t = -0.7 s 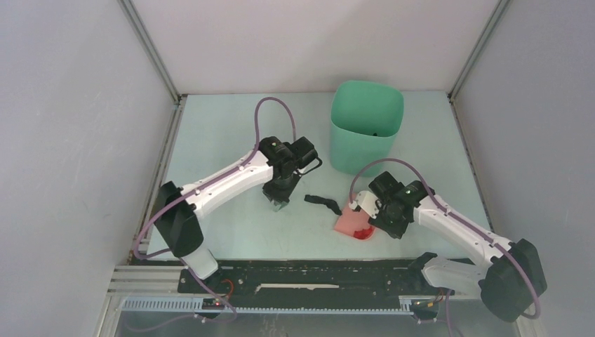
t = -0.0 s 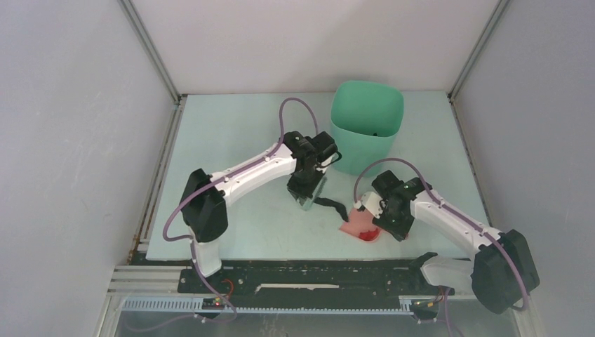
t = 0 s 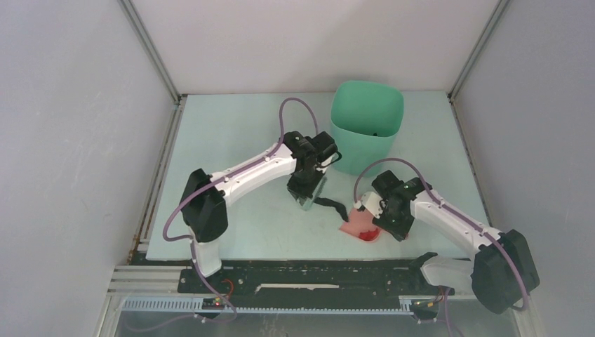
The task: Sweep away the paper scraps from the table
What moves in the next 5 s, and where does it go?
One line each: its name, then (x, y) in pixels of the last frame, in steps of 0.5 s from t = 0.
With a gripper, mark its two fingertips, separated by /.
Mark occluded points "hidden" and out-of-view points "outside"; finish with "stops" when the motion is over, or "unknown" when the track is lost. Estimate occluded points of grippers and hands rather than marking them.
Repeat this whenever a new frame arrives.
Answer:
green hand brush: (311, 191) (323, 185) (327, 181) (305, 182) (315, 188) (331, 201) (341, 209) (341, 209) (341, 209) (339, 207) (320, 198)
pink dustpan: (364, 224) (358, 218) (354, 213) (360, 212) (364, 189) (370, 133) (390, 74) (396, 67) (400, 68) (401, 103) (377, 188)
black paper scrap: (333, 206) (348, 205) (362, 205) (367, 203) (370, 181) (377, 126) (386, 72) (368, 86) hidden hidden hidden
red paper scrap: (369, 235) (364, 231) (361, 229) (366, 230) (369, 211) (371, 156) (385, 101) hidden hidden hidden hidden
robot's left gripper: (302, 203)/(303, 203) (329, 210)/(329, 211) (318, 194)/(318, 195) (293, 195)/(293, 195) (298, 204)/(298, 204) (313, 219)/(313, 219) (317, 225)/(317, 225) (317, 226)/(317, 227) (316, 227)/(317, 227) (316, 227)/(316, 227) (301, 214)/(302, 214)
robot's right gripper: (399, 238)/(402, 232) (393, 236)/(396, 230) (391, 231)/(393, 226) (399, 233)/(401, 227) (407, 213)/(409, 206) (407, 157)/(411, 150) (430, 102)/(435, 96) (432, 81)/(434, 74) (438, 77)/(439, 70) (449, 128)/(455, 121) (411, 225)/(412, 218)

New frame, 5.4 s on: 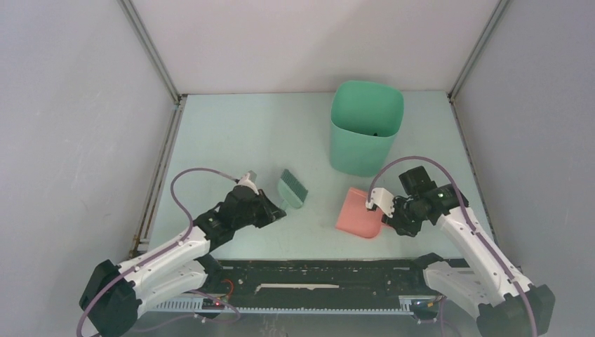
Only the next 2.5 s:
green hand brush: (291, 191) (297, 178) (297, 189) stops
pink dustpan: (363, 214) (345, 209) stops
robot's left gripper: (283, 213)/(284, 213) (286, 192)/(287, 191) (270, 204)/(281, 197) (255, 182)/(280, 178) (244, 169)/(271, 173) (239, 166)/(266, 169)
robot's right gripper: (399, 232)/(400, 226) (378, 224)/(379, 218) (379, 233)/(388, 210) (398, 205)/(422, 192) (415, 171)/(438, 175) (413, 172)/(433, 178)

